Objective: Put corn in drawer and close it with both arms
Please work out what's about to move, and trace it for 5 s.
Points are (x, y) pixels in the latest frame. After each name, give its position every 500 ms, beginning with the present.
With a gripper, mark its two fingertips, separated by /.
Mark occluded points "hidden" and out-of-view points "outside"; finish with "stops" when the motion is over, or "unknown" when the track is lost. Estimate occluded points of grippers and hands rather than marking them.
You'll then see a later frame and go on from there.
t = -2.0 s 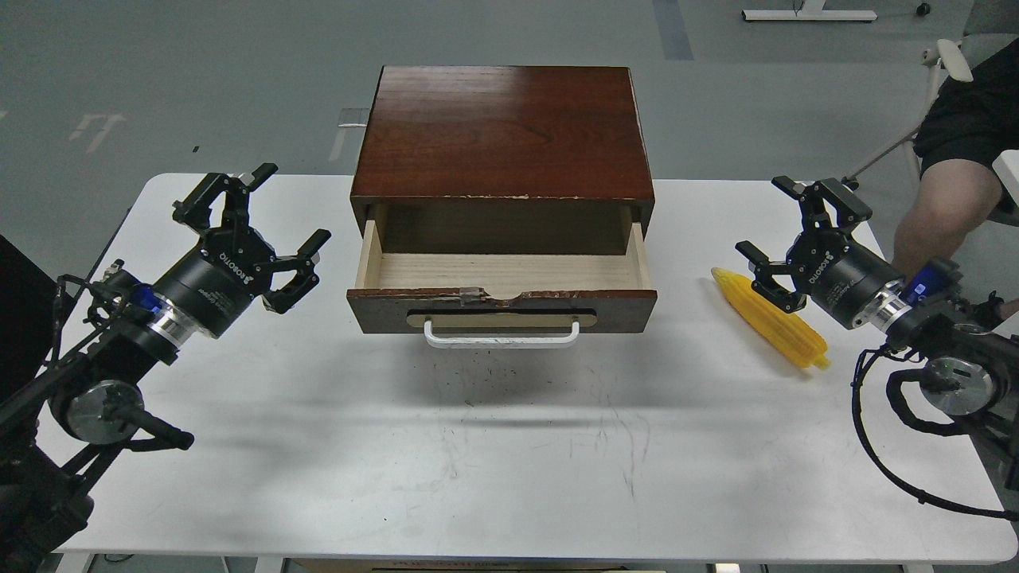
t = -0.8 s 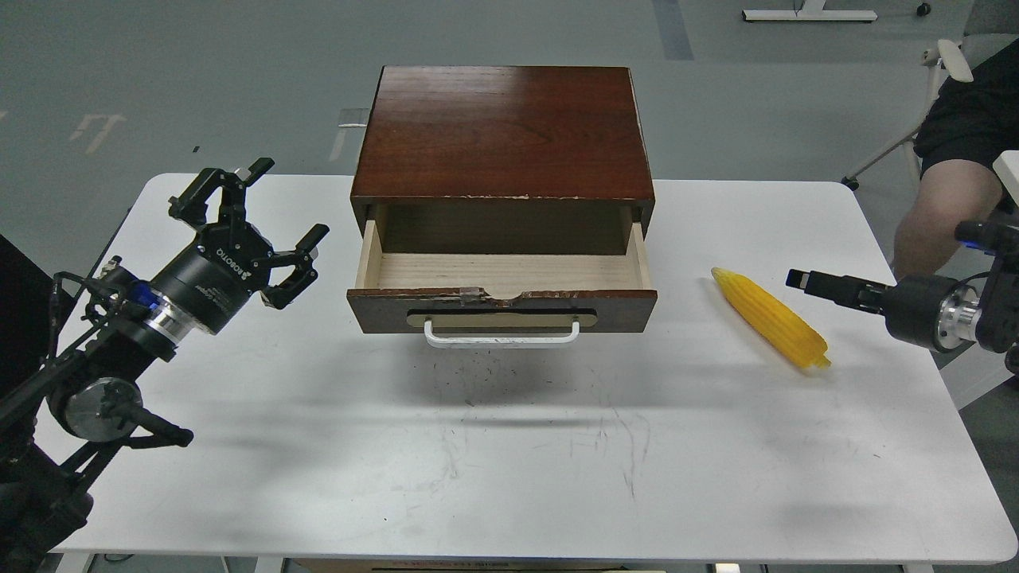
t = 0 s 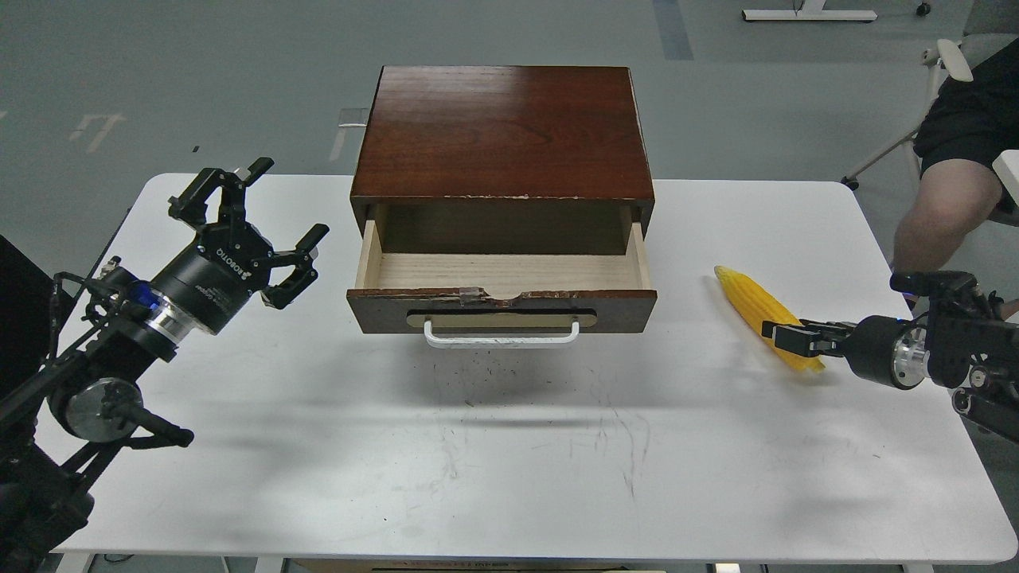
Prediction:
yellow corn cob: (769, 318) (744, 182) (607, 118) (516, 216) (507, 256) (509, 269) (516, 278) stops
robot's left gripper: (260, 156)/(315, 216) (259, 154)/(314, 214) (254, 151)/(311, 211) (252, 149)/(308, 210) (254, 153)/(310, 213) (251, 153)/(307, 214) (226, 131)/(287, 192) (218, 121)/(283, 181) (314, 51)/(343, 111) (602, 281)/(576, 254) (585, 391)/(585, 391)
robot's right gripper: (771, 326)/(785, 326) (759, 248)/(760, 248) (634, 77)/(637, 76) (554, 223)/(555, 219) (529, 268)/(537, 248) (514, 273)/(539, 213) (569, 45)/(612, 57) (797, 129)/(772, 191) (806, 194)/(773, 252) (804, 206)/(774, 264) (805, 216)/(775, 273)

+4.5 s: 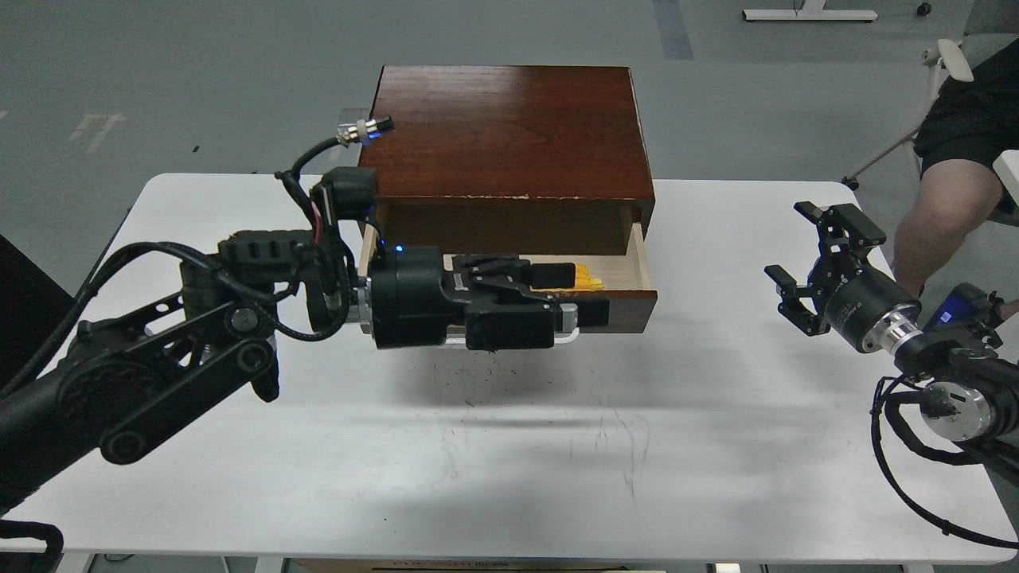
yellow corn cob: (519, 282) (519, 282) (519, 282) (519, 281) (516, 276) (514, 272) (514, 272) (514, 272) (514, 266) (514, 258) (514, 245)
wooden drawer with white handle: (502, 274) (502, 274) (502, 274) (501, 273) (500, 269) (498, 266) (498, 266) (498, 266) (499, 260) (500, 253) (500, 240)
robot's left gripper: (606, 289)/(580, 262) (583, 391)/(583, 391) (541, 358)/(541, 358) (522, 351)/(522, 351) (514, 334)/(514, 334) (504, 331)/(504, 331) (503, 332)/(503, 332) (501, 339)/(501, 339) (497, 343)/(497, 343) (490, 331)/(490, 331) (482, 310)/(482, 310)
robot's right gripper: (804, 206)/(774, 264) (805, 216)/(775, 273) (802, 222)/(773, 279) (801, 223)/(773, 280) (799, 232)/(772, 289) stops

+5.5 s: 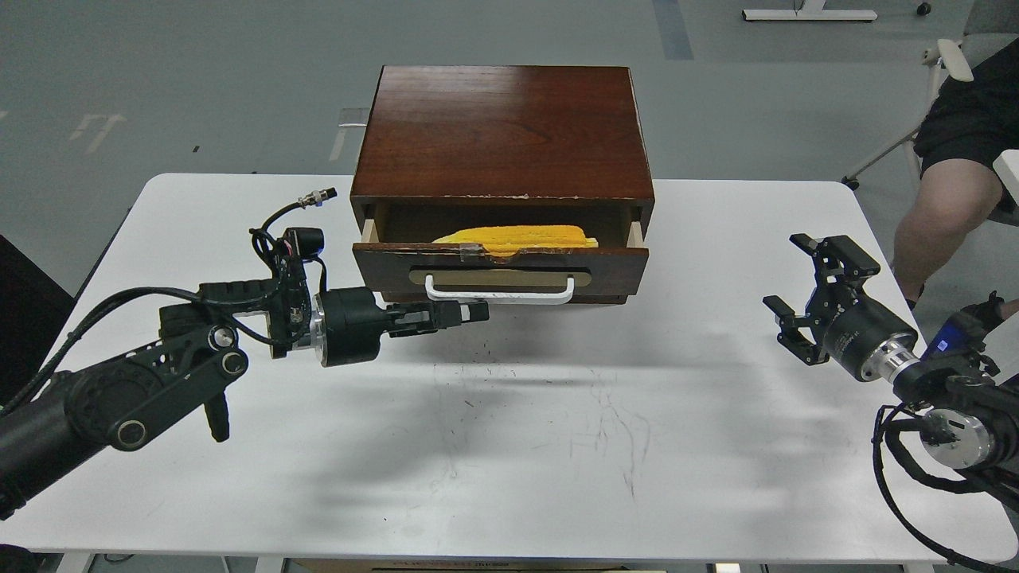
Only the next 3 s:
yellow corn cob: (516, 240) (516, 237) (516, 226) (516, 218) hidden hidden hidden
wooden drawer with white handle: (502, 236) (500, 231) (502, 220) (502, 211) (502, 203) stops
robot's left gripper: (489, 304)/(489, 304) (477, 294)/(477, 294) (473, 282)/(473, 282) (472, 269)/(472, 269) (473, 259)/(473, 259) (470, 256)/(470, 256) (491, 263)/(491, 263)

